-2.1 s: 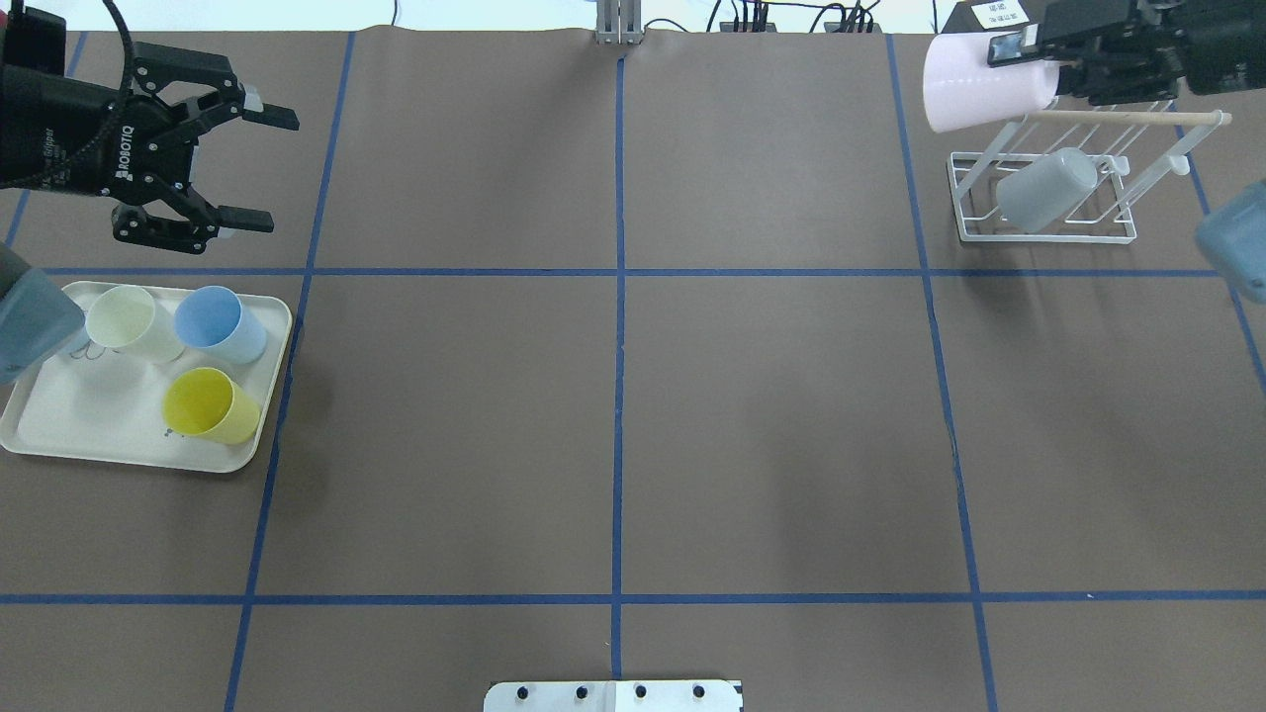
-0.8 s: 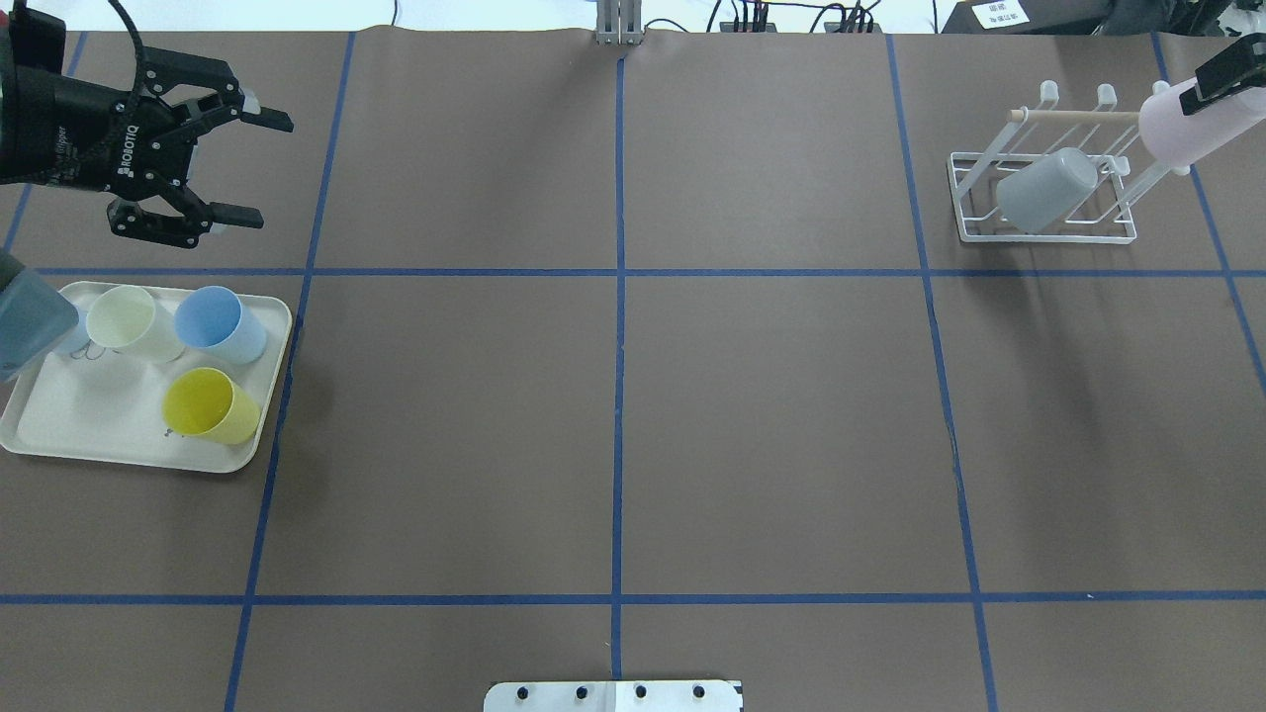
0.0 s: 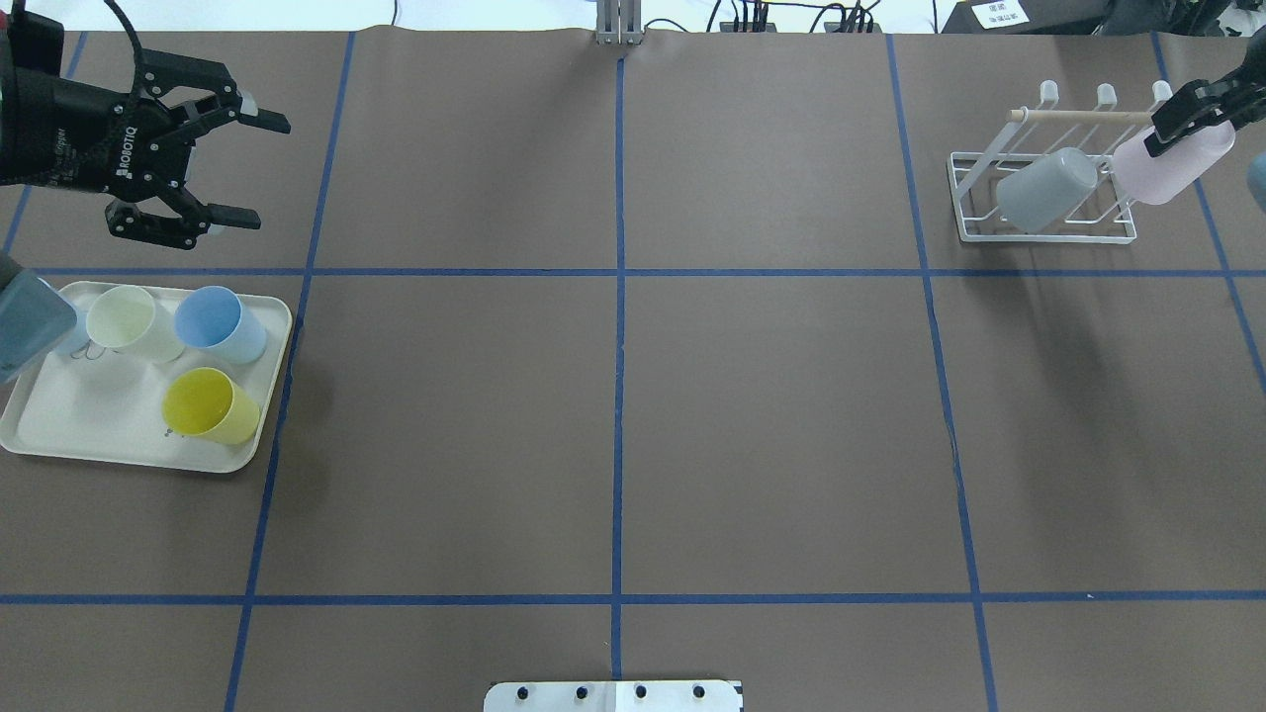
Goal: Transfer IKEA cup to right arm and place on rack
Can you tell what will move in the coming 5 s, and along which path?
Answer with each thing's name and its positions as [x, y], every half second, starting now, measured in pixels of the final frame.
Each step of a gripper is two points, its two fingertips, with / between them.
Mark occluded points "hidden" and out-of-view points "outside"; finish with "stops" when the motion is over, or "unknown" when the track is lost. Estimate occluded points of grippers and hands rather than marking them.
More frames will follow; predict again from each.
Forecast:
pink cup: [1171, 158] [1157, 157] [1143, 156] [1141, 154] [1143, 153] [1141, 158] [1136, 157] [1130, 156] [1119, 163] [1109, 169] [1090, 184]
robot's right gripper: [1152, 150]/[1207, 136] [1134, 149]/[1189, 135] [1122, 149]/[1175, 136] [1118, 146]/[1171, 133] [1125, 142]/[1178, 129] [1121, 147]/[1175, 135] [1118, 154]/[1171, 141] [1112, 148]/[1164, 136] [1111, 145]/[1163, 133] [1092, 158]/[1143, 145] [1077, 154]/[1148, 138]

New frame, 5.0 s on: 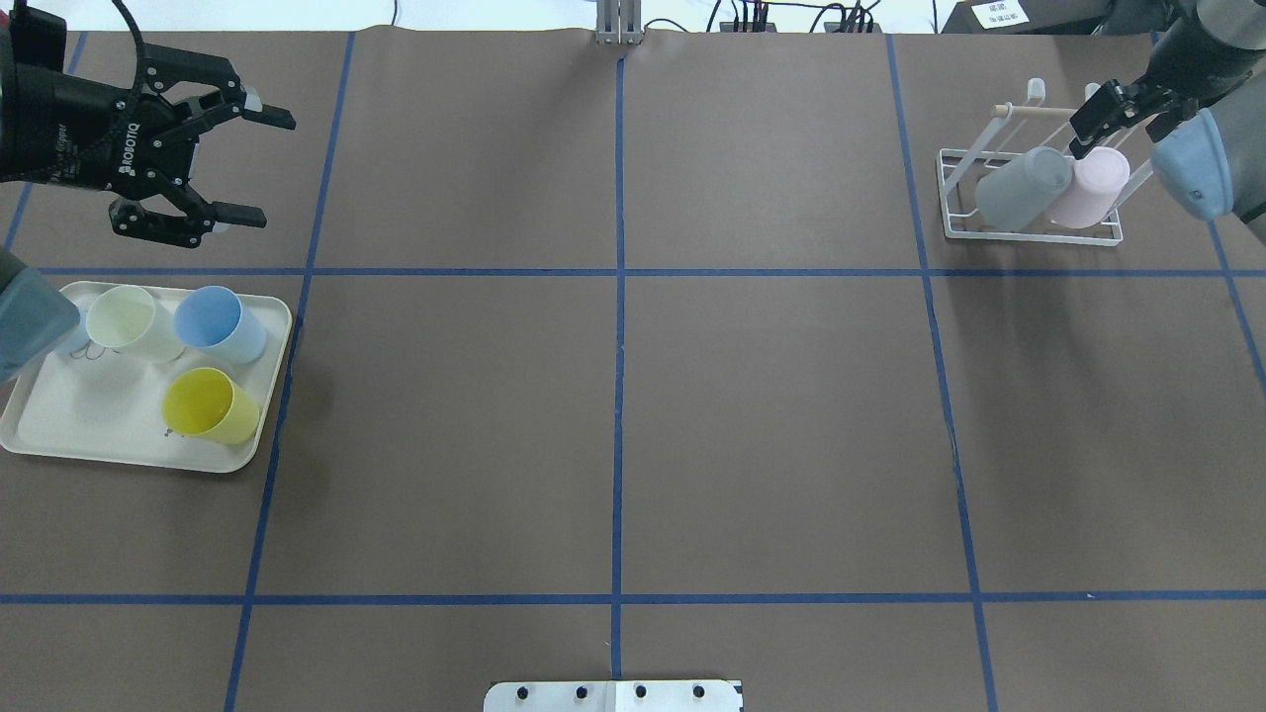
yellow cup: [210, 405] [210, 405] [210, 405] [210, 405] [210, 405] [210, 405] [210, 405] [210, 405] [209, 404] [201, 393] [245, 360]
robot's left gripper: [266, 213]/[292, 125] [228, 194]/[255, 110] [156, 245]/[205, 192] [119, 354]/[191, 323] [91, 400]/[176, 381] [97, 400]/[180, 382] [113, 397]/[189, 380] [135, 411]/[201, 398] [159, 420]/[200, 412] [186, 421]/[189, 421] [187, 373]/[190, 372]

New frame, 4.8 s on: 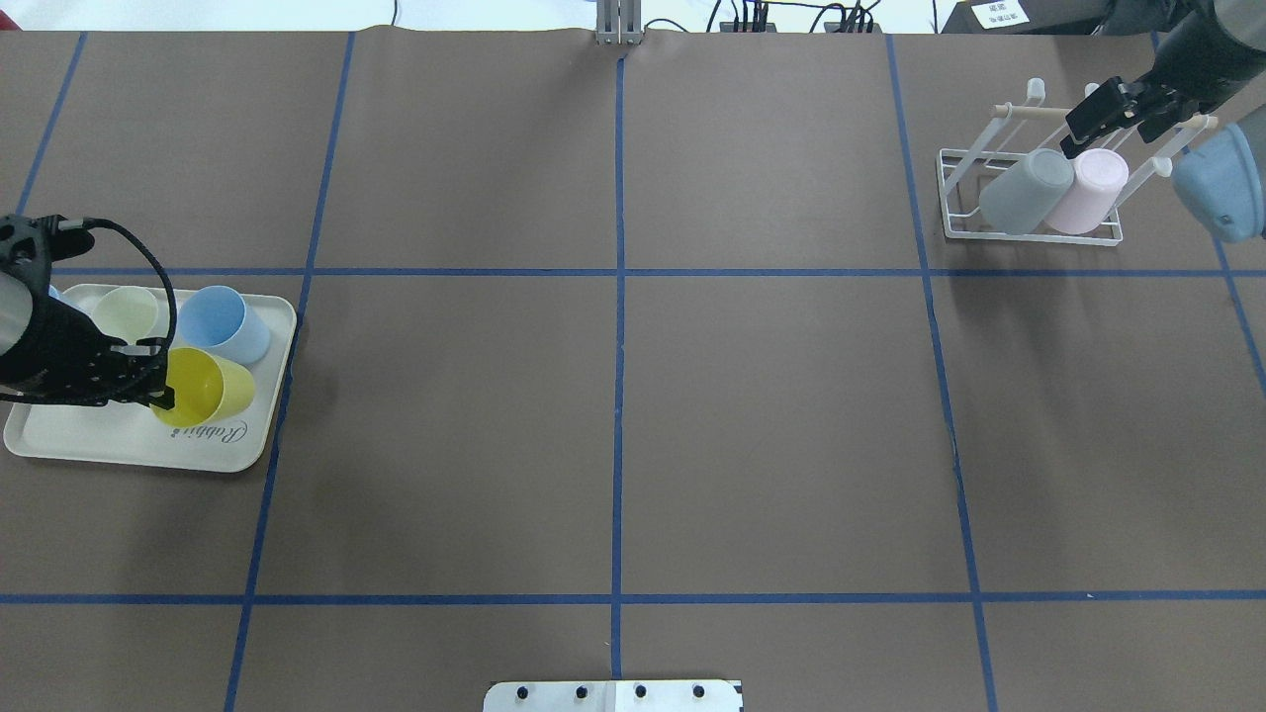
yellow cup: [198, 388] [297, 331] [432, 317] [572, 308] [668, 288] [687, 248] [677, 206] [653, 168] [653, 150] [657, 151] [663, 159]
robot's left gripper: [170, 398]/[173, 398] [254, 345]/[257, 344] [434, 356]/[437, 354] [572, 363]/[574, 361] [649, 327]/[652, 324] [688, 290]/[689, 286] [663, 259]/[663, 254] [639, 218]/[638, 213] [641, 209]/[640, 204] [645, 209]/[644, 204] [650, 216]/[650, 211]
robot's right gripper: [1067, 153]/[1138, 137] [1013, 157]/[1088, 148] [921, 159]/[995, 167] [854, 148]/[915, 179] [830, 164]/[874, 206] [824, 179]/[851, 227] [825, 178]/[833, 239] [799, 174]/[789, 249] [769, 163]/[752, 246] [754, 160]/[720, 250] [747, 155]/[710, 247]

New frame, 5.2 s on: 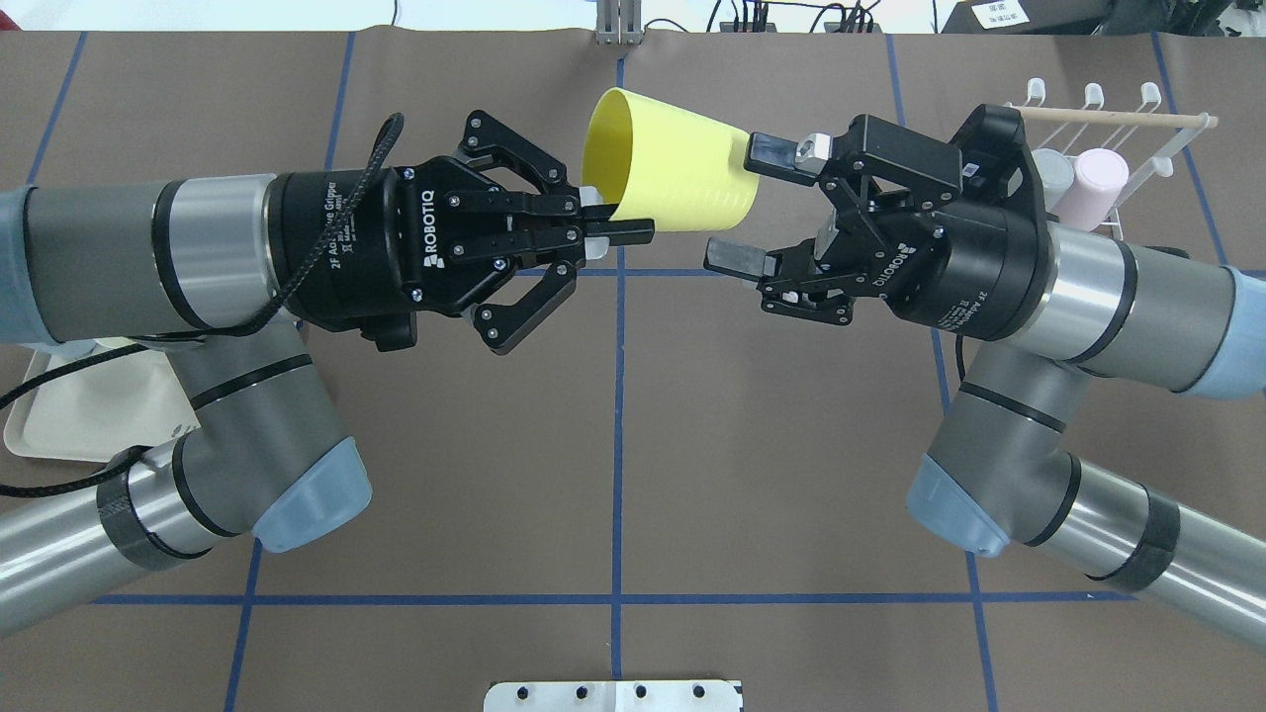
yellow cup: [667, 164] [674, 177] [681, 190] [683, 199] [686, 204] [686, 206] [686, 208] [709, 207] [777, 224] [954, 144] [1135, 115]
robot's left gripper: [655, 225]/[654, 219] [663, 243]/[663, 237] [667, 250]/[666, 245] [670, 259]/[669, 254] [673, 267]/[672, 262] [672, 268]/[672, 263] [665, 296]/[660, 237] [543, 302]/[529, 159] [393, 288]/[406, 164] [276, 237]/[299, 146] [207, 192]/[241, 113]
robot's right gripper: [744, 154]/[707, 246] [737, 149]/[699, 243] [730, 149]/[695, 240] [737, 165]/[701, 239] [740, 167]/[703, 240] [731, 169]/[699, 235] [729, 171]/[697, 235] [741, 168]/[710, 231] [794, 199]/[787, 236] [958, 113]/[972, 140] [1146, 89]/[1172, 106]

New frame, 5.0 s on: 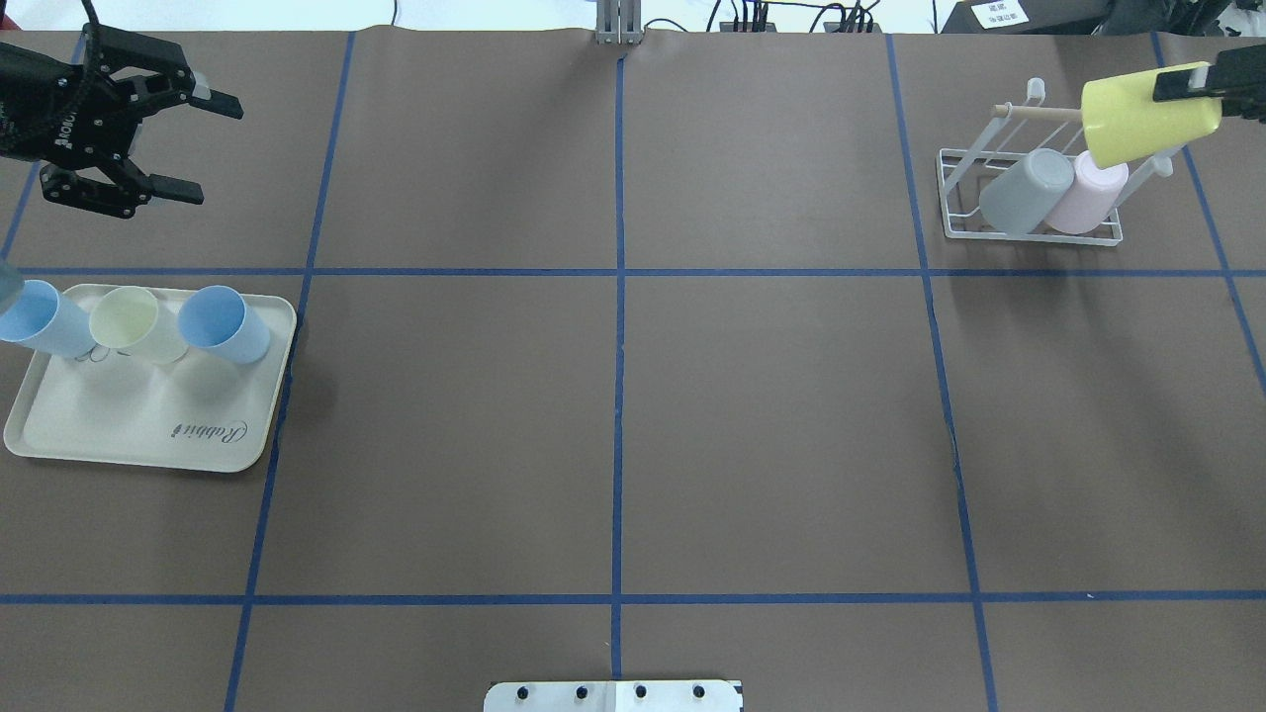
yellow cup: [1149, 115] [1250, 118] [1264, 144] [1240, 143] [1216, 144] [1198, 147] [1186, 154] [1177, 166] [1167, 174] [1153, 179] [1149, 180]
robot's left gripper: [205, 191]/[240, 113] [189, 184]/[230, 112] [184, 181]/[227, 112] [180, 187]/[222, 119] [179, 189]/[222, 120] [178, 189]/[221, 121] [178, 189]/[220, 121] [179, 190]/[221, 122] [181, 193]/[223, 126] [157, 224]/[207, 171] [3, 264]/[69, 241]
robot's right gripper: [1157, 89]/[1186, 104] [1263, 94]/outside outside [1230, 116]/outside [1200, 131]/[1257, 120] [1177, 128]/[1233, 117] [1167, 138]/[1222, 127] [1156, 152]/[1211, 139] [1141, 160]/[1212, 143] stops

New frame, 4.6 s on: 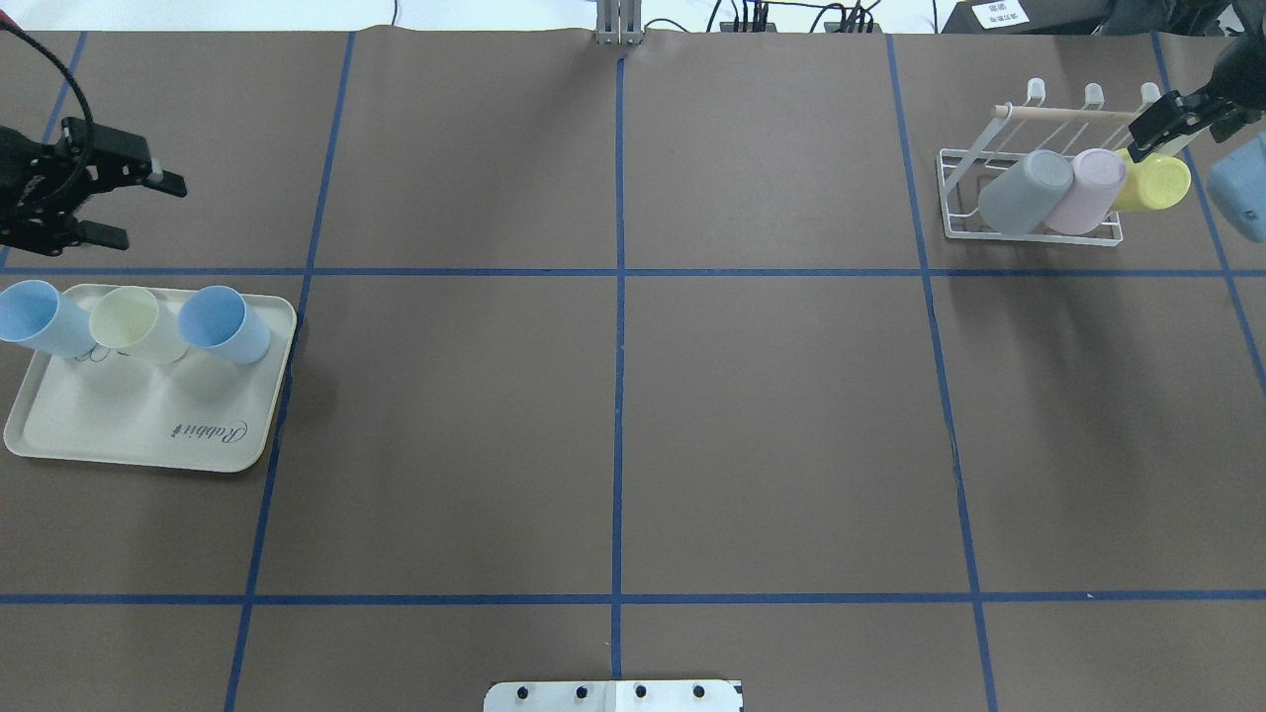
light blue cup: [44, 318] [44, 318] [44, 318] [44, 318] [44, 318] [44, 318] [44, 318] [45, 327] [11, 298] [1, 254] [70, 195]
robot's left gripper: [128, 237]/[181, 190] outside/[36, 255] outside outside outside/[0, 307] outside/[13, 315] outside/[20, 324] [4, 330]/[18, 330] outside outside [20, 206]/[21, 205]
robot's right gripper: [1136, 156]/[1211, 137] [1133, 153]/[1208, 134] [1124, 152]/[1197, 135] [1139, 163]/[1213, 153] [1152, 191]/[1225, 183] [1153, 201]/[1224, 194] [1152, 204]/[1223, 197] [1150, 206]/[1221, 199] [1141, 214]/[1211, 207] [1127, 215]/[1197, 208] [1069, 219]/[1137, 215]

